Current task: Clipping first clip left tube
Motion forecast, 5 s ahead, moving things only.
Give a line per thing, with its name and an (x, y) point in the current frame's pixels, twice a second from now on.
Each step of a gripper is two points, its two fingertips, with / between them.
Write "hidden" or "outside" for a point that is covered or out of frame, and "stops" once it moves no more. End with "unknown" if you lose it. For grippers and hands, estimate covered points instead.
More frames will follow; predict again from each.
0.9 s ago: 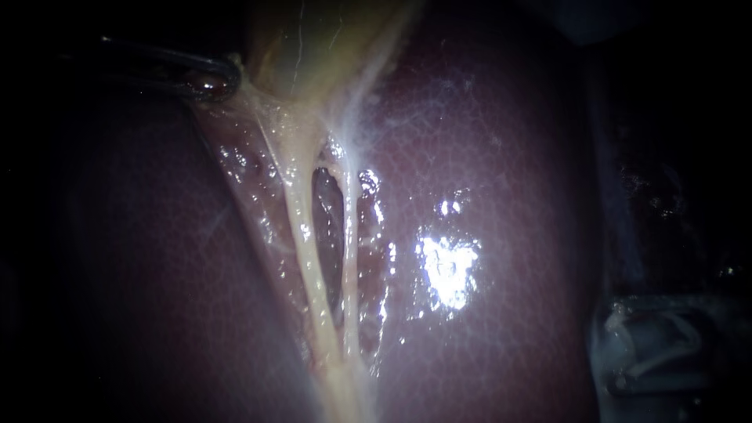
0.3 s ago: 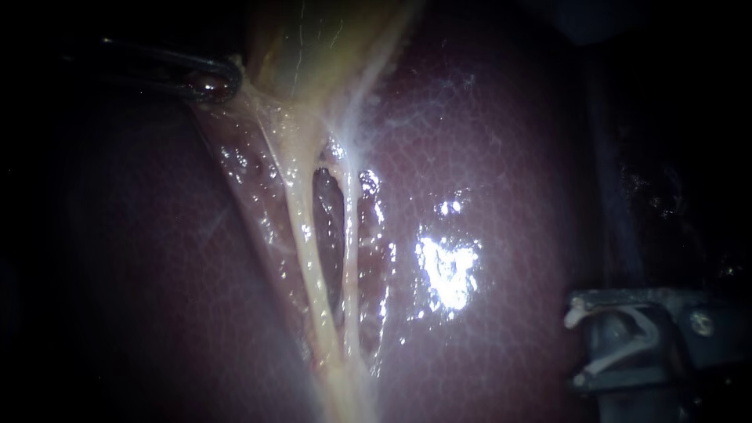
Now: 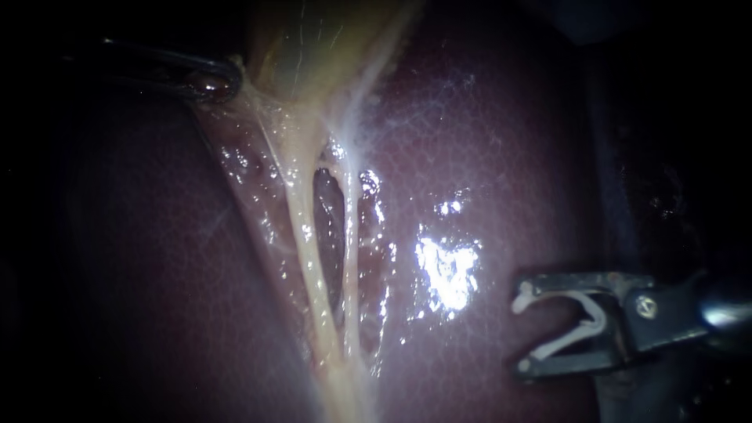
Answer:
white surgical clip: (563, 325) (492, 301) (427, 297) (399, 300) (371, 302) (361, 299) (345, 301) (336, 307) (318, 325) stops
right gripper: (518, 289)/(519, 371) (450, 264)/(442, 344) (390, 264)/(378, 340) (365, 271)/(353, 341) (340, 278)/(328, 342) (327, 278)/(321, 337) (306, 285)/(306, 340) (290, 293)/(300, 350) (276, 315)/(294, 371) (271, 333)/(282, 363) (268, 340)/(274, 356)

